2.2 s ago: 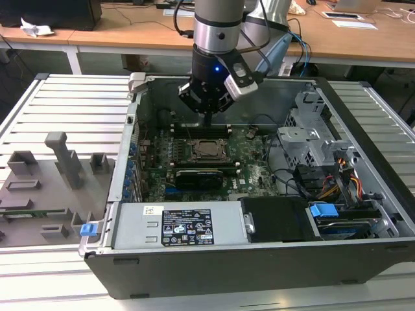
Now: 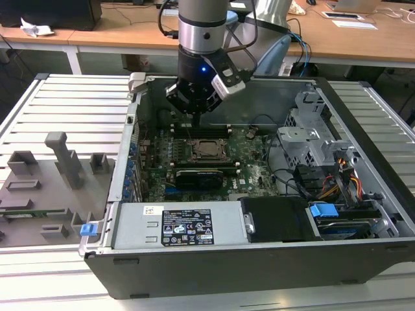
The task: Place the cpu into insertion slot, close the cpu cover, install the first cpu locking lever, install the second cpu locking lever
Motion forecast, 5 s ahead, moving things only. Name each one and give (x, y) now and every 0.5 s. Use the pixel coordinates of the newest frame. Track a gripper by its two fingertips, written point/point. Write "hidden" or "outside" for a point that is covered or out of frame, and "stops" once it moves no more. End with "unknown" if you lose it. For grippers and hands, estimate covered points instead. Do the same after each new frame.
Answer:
gripper: (195, 127)/(195, 127) (193, 127)/(193, 127) (189, 128)/(189, 128) (187, 129)/(187, 129) (187, 130)/(186, 130) (186, 130)/(186, 130) (186, 130)/(186, 130) (184, 130)/(184, 130) (183, 130)/(182, 130) (180, 131)/(180, 131) (179, 130)/(178, 130)

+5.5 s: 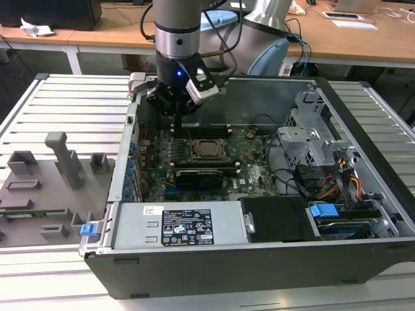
metal cpu locking lever: (189, 133) (189, 133) (189, 133) (189, 133) (189, 133) (191, 132) (195, 133) (203, 134) stops
gripper: (178, 128)/(178, 128) (178, 128)/(178, 128) (178, 127)/(178, 127) (178, 125)/(178, 125) (180, 125)/(180, 125) (185, 125)/(184, 125) (190, 126)/(189, 126) (191, 126)/(191, 126) (192, 126)/(192, 126) (193, 125)/(193, 125) (196, 127)/(195, 127)

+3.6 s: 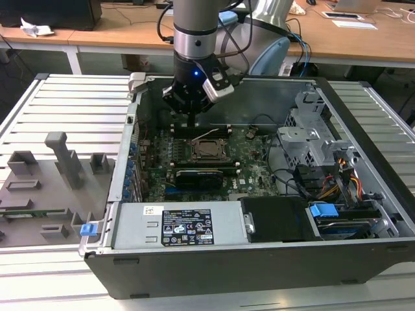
gripper: (191, 126)/(191, 126) (192, 126)/(192, 126) (193, 125)/(193, 125) (197, 128)/(197, 128) (199, 130)/(199, 130) (200, 131)/(200, 131) (201, 132)/(201, 132) (204, 133)/(203, 133) (211, 134)/(211, 134) stops

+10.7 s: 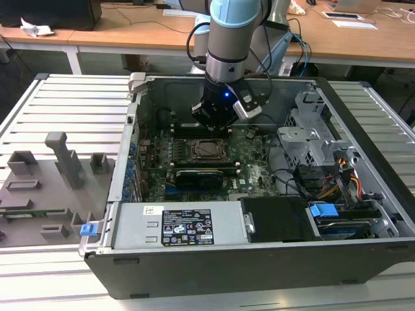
gripper: (215, 137)/(215, 137) (215, 138)/(215, 138) (215, 139)/(215, 139) (216, 137)/(215, 137) (216, 132)/(216, 132) (217, 136)/(217, 136) (218, 140)/(217, 140) (218, 139)/(218, 139) (218, 142)/(218, 142) (219, 148)/(219, 148) (219, 150)/(219, 150)

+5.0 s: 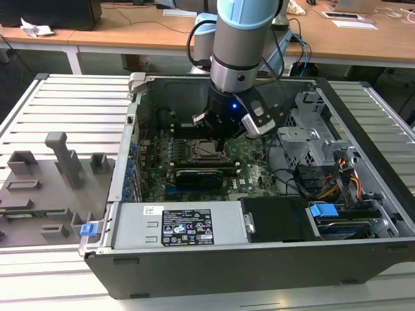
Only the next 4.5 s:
gripper: (219, 150)/(219, 150) (218, 152)/(217, 152) (213, 154)/(213, 154) (207, 156)/(206, 156) (203, 158)/(203, 158) (200, 160)/(200, 160) (198, 161)/(198, 161) (196, 161)/(195, 161) stops

